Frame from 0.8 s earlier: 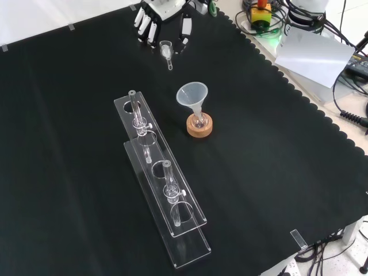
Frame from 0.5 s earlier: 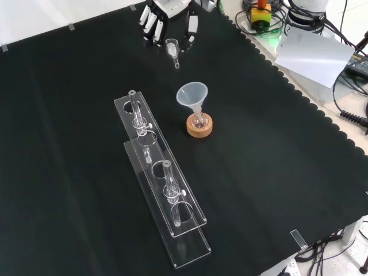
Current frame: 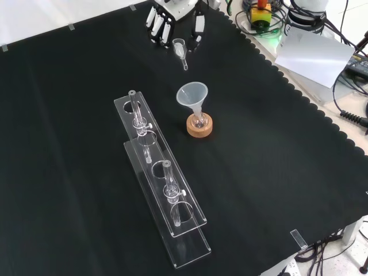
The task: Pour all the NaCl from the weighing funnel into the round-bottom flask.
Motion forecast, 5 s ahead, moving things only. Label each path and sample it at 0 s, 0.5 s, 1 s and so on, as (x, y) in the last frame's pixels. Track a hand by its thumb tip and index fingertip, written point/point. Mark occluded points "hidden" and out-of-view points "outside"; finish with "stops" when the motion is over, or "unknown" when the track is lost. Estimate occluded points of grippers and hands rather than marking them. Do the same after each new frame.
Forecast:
glass weighing funnel: (181, 51) (181, 58) (181, 62) (182, 63) (183, 64) (183, 64) stops
white NaCl powder: (179, 50) (180, 56) (180, 61) (180, 62) (182, 63) (182, 64) (183, 65) (183, 66) (184, 68) (186, 70) (194, 101)
five-fingered robot hand: (191, 49)/(167, 47) (192, 56)/(167, 55) (192, 61)/(168, 61) (193, 61)/(169, 62) (194, 61)/(171, 64) (195, 61)/(171, 65) (195, 60)/(172, 65) stops

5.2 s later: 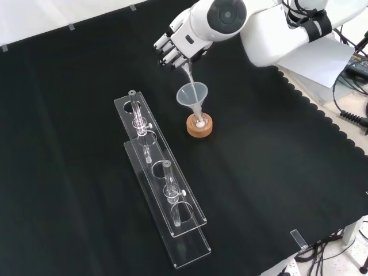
glass weighing funnel: (186, 66) (187, 66) (187, 66) (187, 66) (187, 66) (187, 66) (187, 65) (185, 64) (183, 64) (179, 61) (174, 57)
five-fingered robot hand: (196, 57)/(174, 68) (197, 57)/(175, 71) (196, 57)/(175, 72) (195, 57)/(175, 74) (195, 56)/(175, 75) (195, 56)/(175, 75) (194, 56)/(175, 74) (194, 56)/(173, 70) (193, 57)/(171, 66) (190, 55)/(166, 61) (186, 53)/(162, 57)

